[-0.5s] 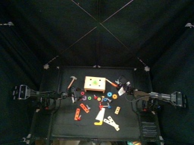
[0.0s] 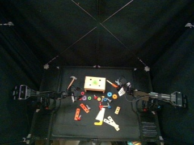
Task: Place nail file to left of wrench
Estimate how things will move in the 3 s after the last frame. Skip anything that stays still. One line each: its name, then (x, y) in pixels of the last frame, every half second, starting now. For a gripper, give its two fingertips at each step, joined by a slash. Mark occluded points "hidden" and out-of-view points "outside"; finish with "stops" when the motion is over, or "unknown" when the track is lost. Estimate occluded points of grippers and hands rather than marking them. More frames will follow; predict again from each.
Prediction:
robot's right gripper: (115, 88)/(118, 86) (121, 86)/(124, 85) (120, 86)/(123, 86) (114, 87)/(117, 86) (112, 88)/(117, 87) stops

